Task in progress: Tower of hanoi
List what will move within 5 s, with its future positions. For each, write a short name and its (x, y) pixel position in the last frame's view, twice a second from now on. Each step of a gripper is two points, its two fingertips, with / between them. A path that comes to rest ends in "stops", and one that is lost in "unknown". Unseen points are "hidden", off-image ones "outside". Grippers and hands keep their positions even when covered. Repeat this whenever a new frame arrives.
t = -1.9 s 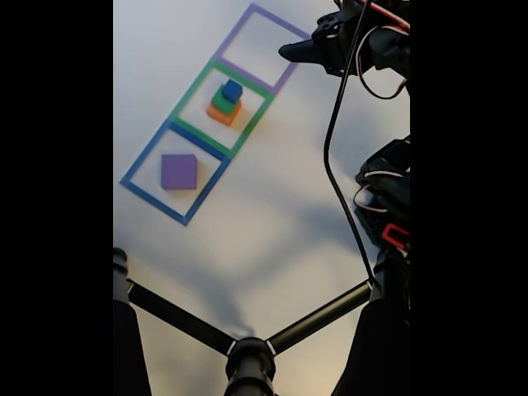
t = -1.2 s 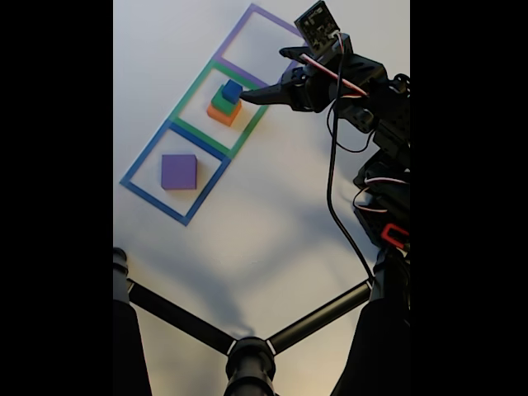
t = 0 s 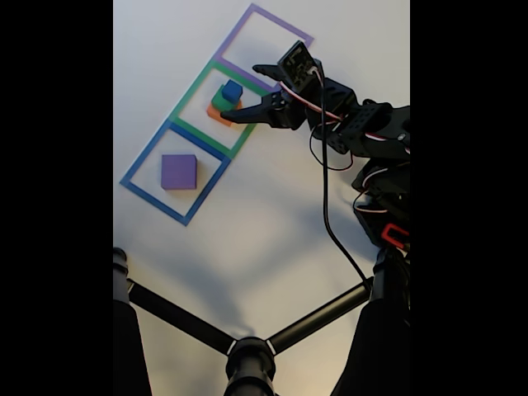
small blue cube: (232, 92) (232, 92) (232, 92) (232, 92) (233, 90) (224, 84) (214, 66) (235, 75) (237, 112) (203, 138) (191, 149)
black robot gripper: (220, 115)/(252, 68) (216, 115)/(244, 73) (213, 111)/(237, 76) (215, 104)/(233, 77) (219, 97)/(233, 78) (212, 89)/(224, 71) (203, 73)/(216, 53) (225, 87)/(239, 65) (227, 124)/(239, 100) (192, 148)/(203, 126) (180, 158)/(190, 137)

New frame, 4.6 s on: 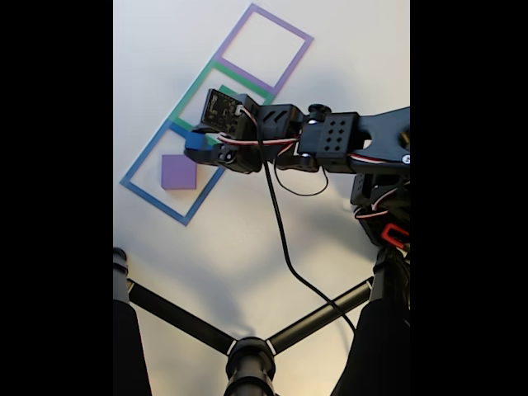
small blue cube: (196, 143) (190, 151) (184, 161) (180, 164) stops
black robot gripper: (184, 152)/(195, 130) (179, 160)/(189, 139) (173, 169)/(181, 149) (171, 173)/(178, 153) (166, 176)/(173, 152) (156, 180)/(163, 147) (169, 144)/(176, 112) (215, 47)/(222, 30) (244, 40)/(260, 21) (268, 56)/(296, 30) (274, 73)/(309, 40)

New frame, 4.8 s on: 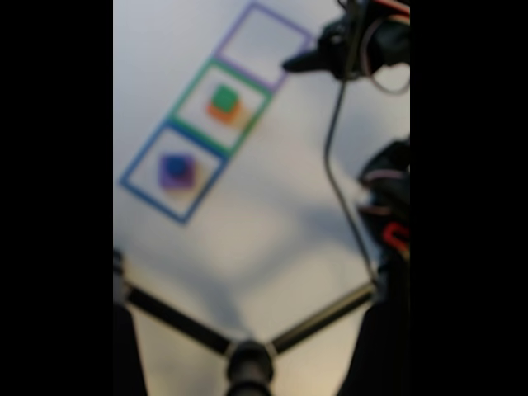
green cube: (225, 100) (225, 100) (225, 100) (225, 100) (225, 100) (225, 100) (225, 100) (225, 100) (225, 100) (226, 97) (247, 78)
black robot gripper: (282, 66)/(318, 35) (261, 84)/(295, 47) (239, 102)/(273, 58) (221, 117)/(253, 68) (215, 121)/(246, 73) (210, 124)/(239, 78) (206, 126)/(233, 82) (208, 117)/(232, 81) (212, 109)/(230, 83) (214, 105)/(230, 83) (235, 84)/(250, 67)

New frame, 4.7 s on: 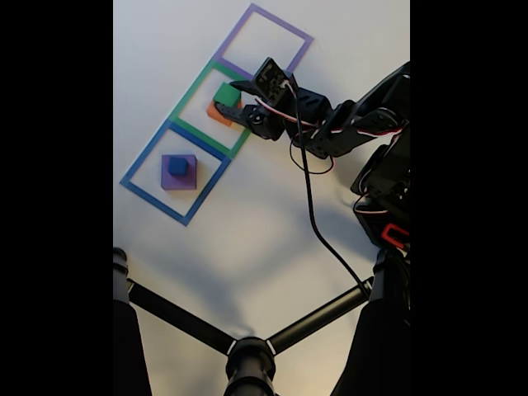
green cube: (227, 97) (261, 66) (295, 35) (329, 5) (312, 17) (295, 30) (279, 40) (268, 43) stops
black robot gripper: (215, 104)/(229, 83) (247, 70)/(264, 56) (280, 36)/(299, 28) (312, 2)/(333, 0) (296, 17)/(318, 11) (280, 32)/(302, 22) (266, 44)/(287, 31) (255, 46)/(276, 34) (252, 47)/(273, 34) (246, 51)/(275, 33) (241, 14)/(269, 0)

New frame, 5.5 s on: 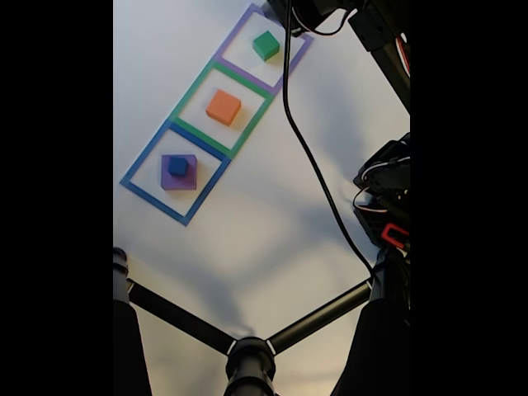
black robot gripper: (262, 7)/(284, 0) (266, 60)/(278, 30) (249, 115)/(263, 76) (217, 155)/(234, 104) (201, 178)/(214, 120) (194, 190)/(205, 130) (183, 198)/(190, 139) (176, 203)/(182, 147) (172, 203)/(177, 154) (170, 196)/(175, 154) (170, 186)/(174, 154)

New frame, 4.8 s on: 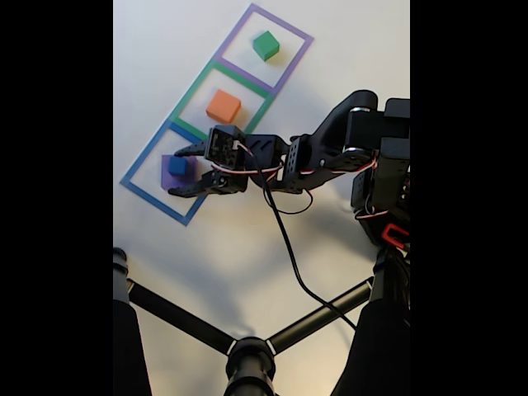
small blue cube: (178, 167) (178, 167) (176, 164) (167, 142) (213, 80) (315, 25) (338, 14) (313, 19) (298, 23) (284, 27) (275, 30)
black robot gripper: (168, 191)/(174, 154) (172, 178)/(175, 154) (170, 173)/(174, 154) (163, 153)/(170, 132) (207, 94)/(220, 72) (305, 41)/(325, 19) (326, 27)/(348, 10) (303, 30)/(324, 17) (288, 33)/(308, 21) (274, 36)/(293, 24) (265, 38)/(284, 26)

